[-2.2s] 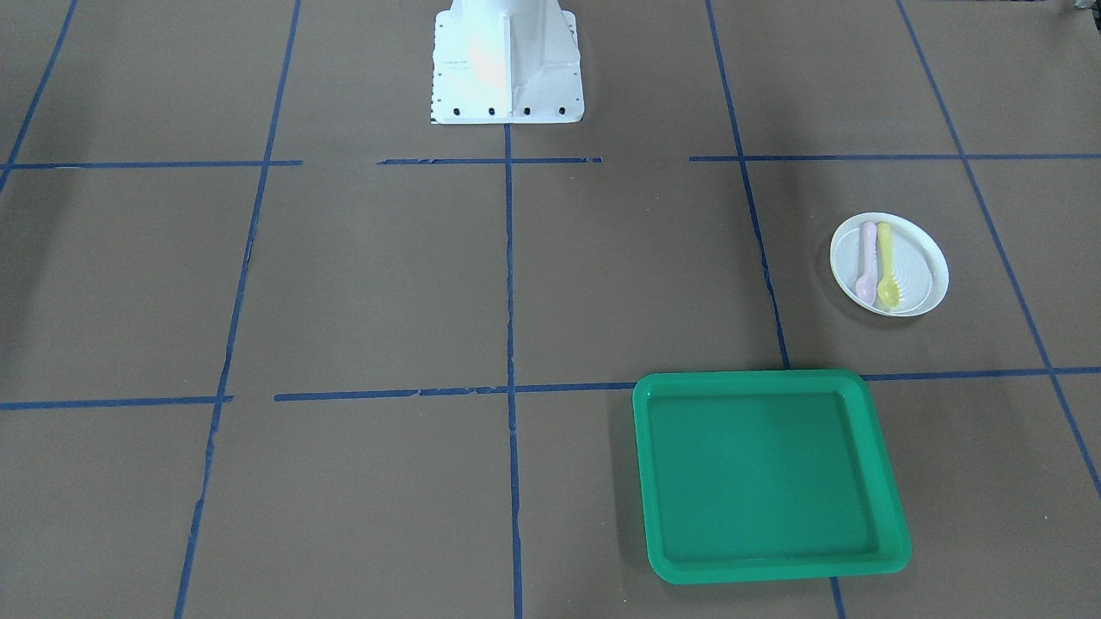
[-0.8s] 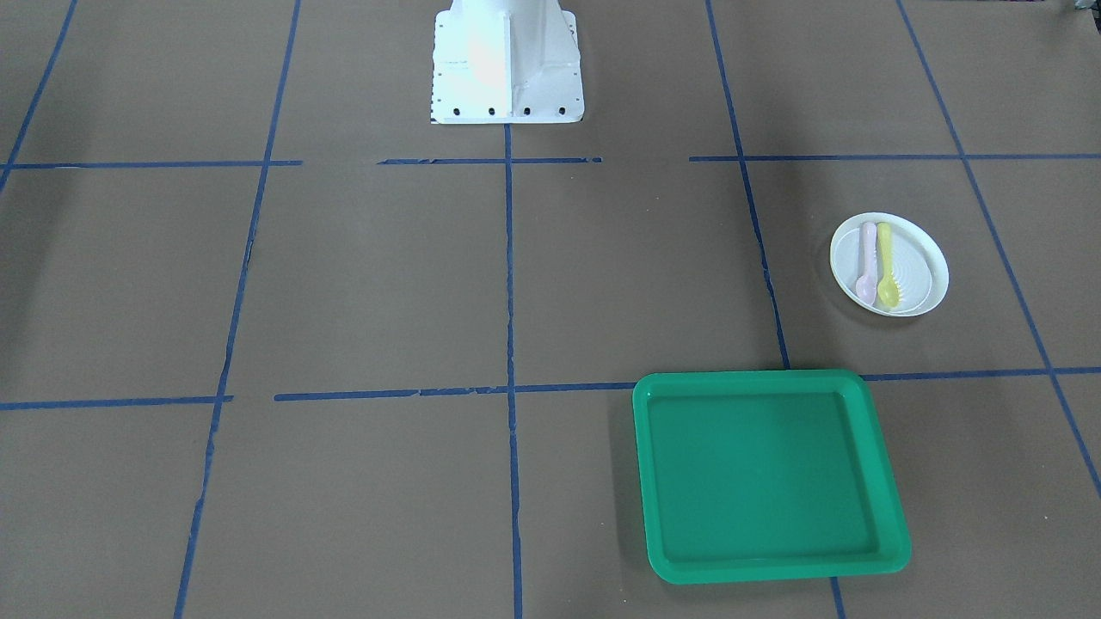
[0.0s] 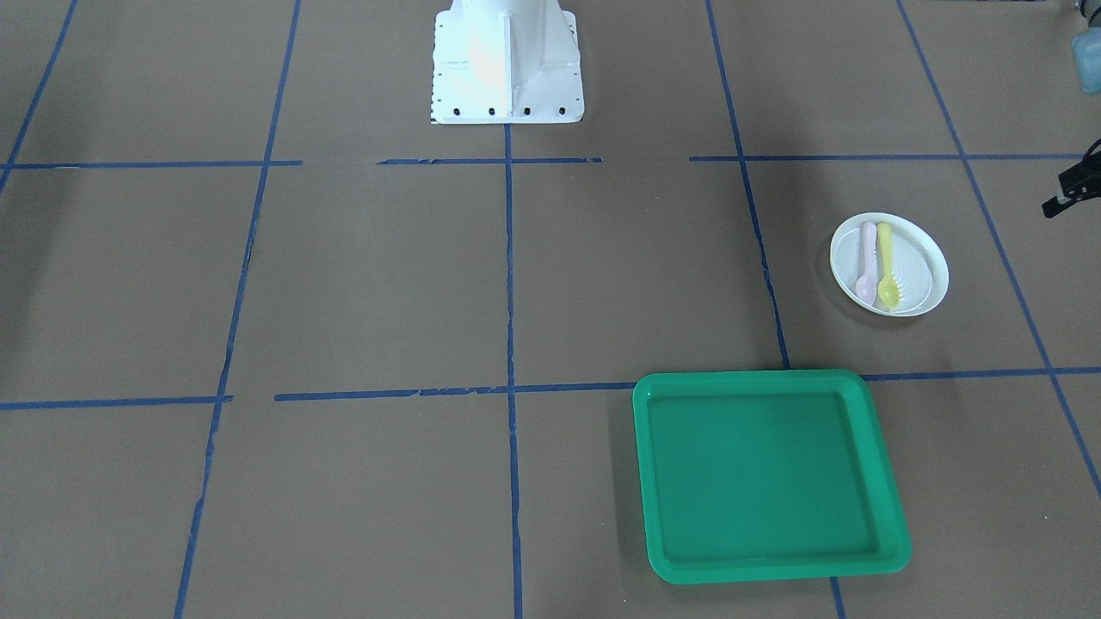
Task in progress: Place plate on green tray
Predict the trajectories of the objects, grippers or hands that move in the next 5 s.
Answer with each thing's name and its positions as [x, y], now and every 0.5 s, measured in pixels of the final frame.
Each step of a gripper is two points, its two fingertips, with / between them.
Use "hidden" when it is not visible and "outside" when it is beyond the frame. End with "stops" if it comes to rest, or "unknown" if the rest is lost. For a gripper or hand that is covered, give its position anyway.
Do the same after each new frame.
white round plate: [889, 265] [889, 265] [889, 265] [889, 265] [889, 265] [887, 262] [884, 259] [863, 254] [828, 272] [796, 301] [786, 363]
yellow plastic spoon: [886, 267] [886, 267] [886, 267] [886, 267] [886, 267] [884, 264] [882, 261] [861, 256] [827, 274] [794, 303] [785, 365]
pink plastic spoon: [867, 263] [867, 263] [867, 263] [867, 263] [867, 263] [865, 260] [863, 256] [841, 252] [805, 271] [772, 299] [762, 364]
robot's left gripper: outside/[1046, 213] [1023, 242]/[971, 235] [980, 236]/[930, 234] [955, 237]/[906, 237] [958, 240]/[910, 241] [954, 248]/[910, 249] [935, 253]/[917, 253] [914, 248]/[911, 248] [884, 253]/[882, 253] [846, 287]/[845, 288] [816, 353]/[815, 354]

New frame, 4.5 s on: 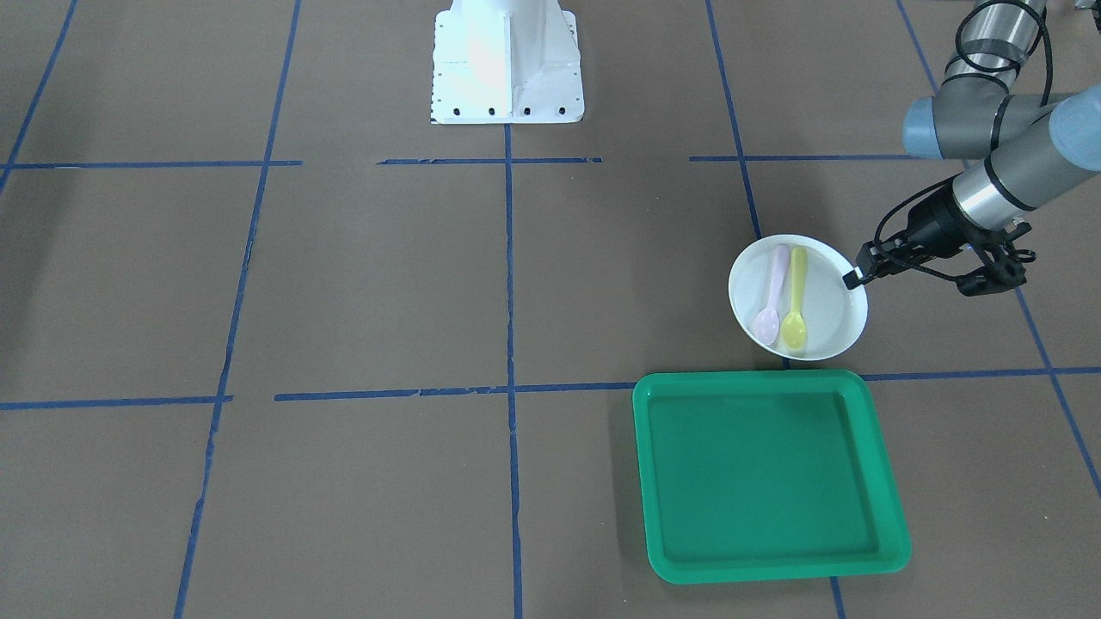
white round plate: [796, 297] [787, 360] [777, 422] [771, 460] [769, 472] stops
yellow plastic spoon: [795, 299] [786, 362] [777, 425] [771, 463] [768, 476] stops
pink plastic spoon: [772, 296] [763, 361] [753, 426] [747, 465] [744, 477] stops
robot's left gripper: [848, 284]/[847, 284] [816, 350]/[815, 351] [816, 400]/[815, 401] [816, 423]/[815, 424] [826, 428]/[818, 434] [887, 388]/[855, 407] [1012, 327]/[966, 325] outside outside outside outside

